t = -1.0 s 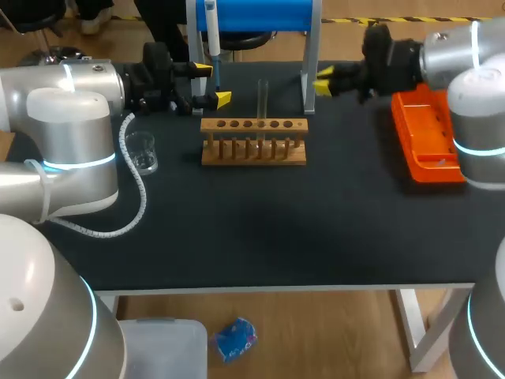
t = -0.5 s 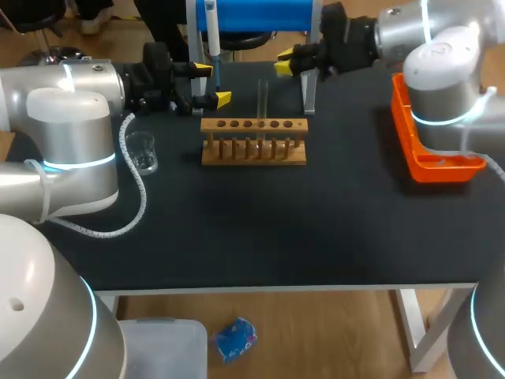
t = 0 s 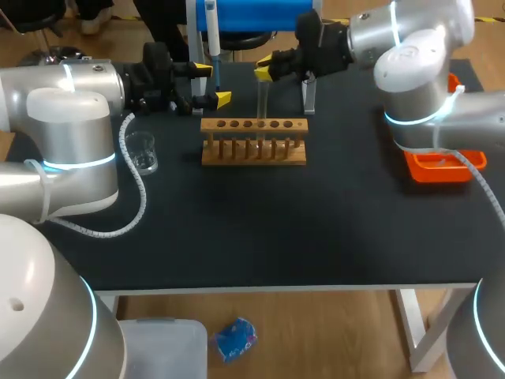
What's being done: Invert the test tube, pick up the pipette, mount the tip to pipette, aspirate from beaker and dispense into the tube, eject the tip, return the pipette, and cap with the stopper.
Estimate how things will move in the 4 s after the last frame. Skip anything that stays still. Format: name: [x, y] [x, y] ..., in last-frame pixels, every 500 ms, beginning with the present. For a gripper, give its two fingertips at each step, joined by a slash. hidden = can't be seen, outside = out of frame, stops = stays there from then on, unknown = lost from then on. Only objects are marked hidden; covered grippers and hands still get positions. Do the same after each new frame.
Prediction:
small white stopper: [260, 69] [262, 71] [267, 77] [265, 79] stops
robot's right gripper: [254, 74]/[255, 69] [255, 75]/[257, 70] [259, 81]/[261, 76] [259, 85]/[260, 80] [254, 82]/[259, 63] [261, 75]/[264, 58] [259, 66]/[259, 66] [257, 73]/[257, 73] [257, 76]/[257, 76]

